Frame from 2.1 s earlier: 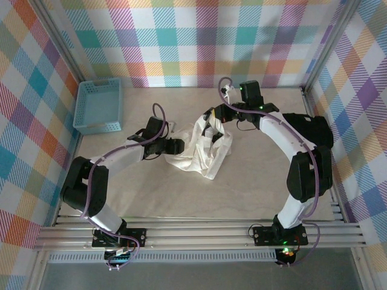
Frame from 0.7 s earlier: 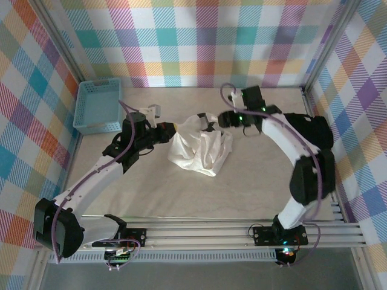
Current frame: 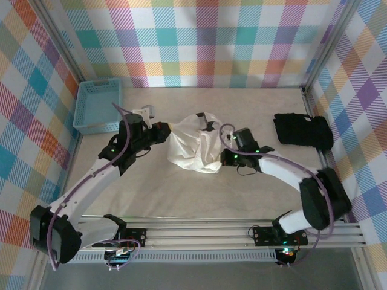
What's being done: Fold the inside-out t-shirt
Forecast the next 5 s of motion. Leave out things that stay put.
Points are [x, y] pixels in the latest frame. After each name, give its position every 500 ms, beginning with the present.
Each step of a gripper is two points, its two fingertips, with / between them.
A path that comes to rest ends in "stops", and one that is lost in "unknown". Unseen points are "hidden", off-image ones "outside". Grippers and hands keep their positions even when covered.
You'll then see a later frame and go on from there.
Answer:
white t-shirt: [197, 144] [196, 153] [195, 161] [195, 162] [195, 163] [199, 163] [204, 163] [206, 163] stops
robot's left gripper: [169, 126]/[169, 126] [127, 113]/[127, 113] [136, 141]/[136, 141] [142, 142]/[142, 142] [141, 139]/[141, 139] [139, 141]/[139, 141] [144, 149]/[150, 147] [164, 153]/[177, 158] [177, 154]/[182, 156] [190, 145]/[190, 145] [186, 143]/[186, 143]
robot's right gripper: [222, 158]/[222, 158] [266, 118]/[267, 118] [268, 142]/[272, 143] [204, 148]/[215, 139] [187, 156]/[191, 152] [197, 135]/[197, 135] [200, 137]/[200, 137] [198, 135]/[198, 135] [198, 134]/[199, 134] [212, 129]/[221, 126] [202, 165]/[209, 156]

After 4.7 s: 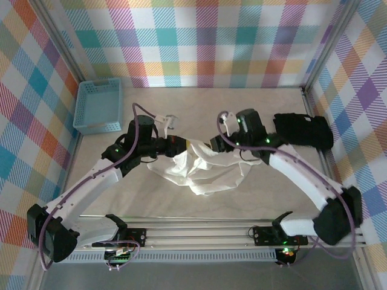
white t-shirt: [207, 165] [207, 165] [204, 163] [202, 164] [201, 164] stops
robot's left gripper: [188, 143]/[188, 143] [186, 143]/[186, 143] [168, 136]/[168, 136] [156, 141]/[168, 142] [177, 152]/[186, 154] [185, 150]/[188, 150] [189, 146]/[189, 146] [187, 140]/[187, 140] [187, 141]/[187, 141] [181, 138]/[181, 138] [174, 138]/[174, 138]
robot's right gripper: [211, 141]/[220, 136] [197, 163]/[206, 153] [197, 146]/[198, 146] [197, 146]/[197, 145] [197, 144]/[197, 144] [197, 144]/[197, 144] [204, 136]/[208, 134] [207, 154]/[214, 146] [193, 153]/[197, 148] [200, 150]/[200, 149] [198, 147]/[198, 147]

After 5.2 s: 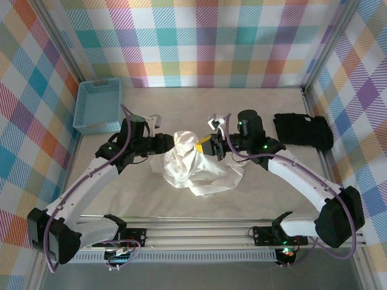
robot's left gripper: [170, 142]/[174, 141] [174, 152]/[185, 154] [175, 150]/[186, 154] [180, 147]/[180, 147] [178, 137]/[178, 137] [177, 142]/[177, 142] [177, 142]/[177, 142] [176, 141]/[176, 141] [161, 139]/[163, 139] [159, 144]/[168, 145] [170, 154]/[179, 154]
robot's right gripper: [197, 146]/[197, 146] [197, 142]/[198, 142] [197, 141]/[197, 141] [198, 140]/[198, 140] [208, 133]/[208, 133] [211, 138]/[217, 134] [193, 157]/[200, 147] [188, 147]/[189, 145] [193, 138]/[193, 138] stops

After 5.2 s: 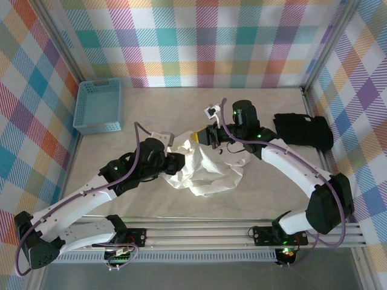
robot's left gripper: [176, 156]/[183, 158] [181, 152]/[187, 156] [175, 143]/[184, 147] [181, 144]/[187, 147] [182, 144]/[182, 144] [171, 140]/[171, 140] [160, 144]/[160, 144] [171, 159]/[171, 159] [187, 187]/[188, 188] [187, 183]/[194, 187] [190, 191]/[197, 195]
robot's right gripper: [193, 136]/[193, 136] [194, 135]/[194, 135] [195, 134]/[196, 133] [195, 134]/[195, 133] [198, 132]/[199, 131] [203, 131]/[203, 131] [205, 127]/[205, 127] [207, 129]/[208, 129] [223, 167]/[225, 167] [232, 165]/[240, 166] [219, 179]/[230, 178]

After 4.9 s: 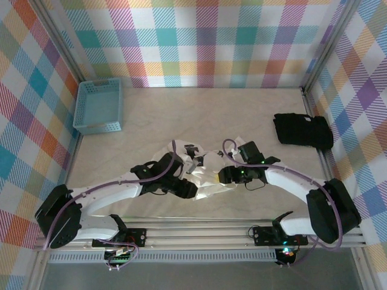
white t-shirt: [201, 167] [201, 167] [201, 167] [201, 167] [200, 158] [194, 152] [187, 151] [187, 151] [188, 150] [203, 139] [203, 166]
robot's left gripper: [188, 189]/[196, 192] [201, 198]/[207, 203] [161, 155]/[173, 152] [162, 157]/[171, 154] [168, 127]/[169, 126] [169, 110]/[170, 110] [172, 123]/[172, 123] [169, 123]/[170, 123] [158, 122]/[159, 122] [164, 132]/[164, 132] [162, 174]/[163, 174]
robot's right gripper: [220, 178]/[230, 178] [231, 170]/[237, 170] [218, 147]/[229, 146] [209, 149]/[219, 148] [224, 115]/[224, 115] [217, 116]/[226, 112] [193, 140]/[202, 136] [188, 146]/[195, 142] [201, 129]/[202, 129] [233, 129]/[235, 129] [212, 158]/[222, 154]

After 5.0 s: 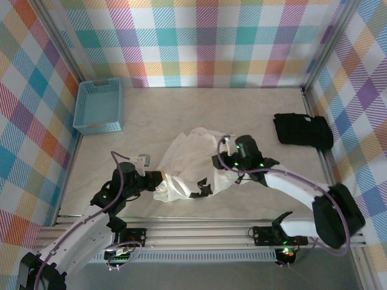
white t-shirt: [203, 166] [203, 166] [207, 160] [208, 160] [207, 163] [207, 163] [205, 164] stops
robot's left gripper: [162, 174]/[163, 174] [158, 174]/[158, 174] [159, 165]/[159, 165] [162, 171]/[167, 171] [172, 162]/[186, 169] [190, 162]/[196, 166] [200, 154]/[200, 154] [198, 153]/[198, 153] [196, 151]/[196, 151] [194, 151]/[194, 151] [182, 146]/[182, 146]
robot's right gripper: [213, 158]/[222, 154] [193, 160]/[200, 156] [208, 118]/[209, 118] [216, 152]/[216, 152] [220, 164]/[221, 164] [220, 162]/[220, 161] [221, 156]/[222, 156] [223, 159]/[230, 155] [205, 177]/[212, 173] [207, 173]/[207, 173] [206, 162]/[206, 162]

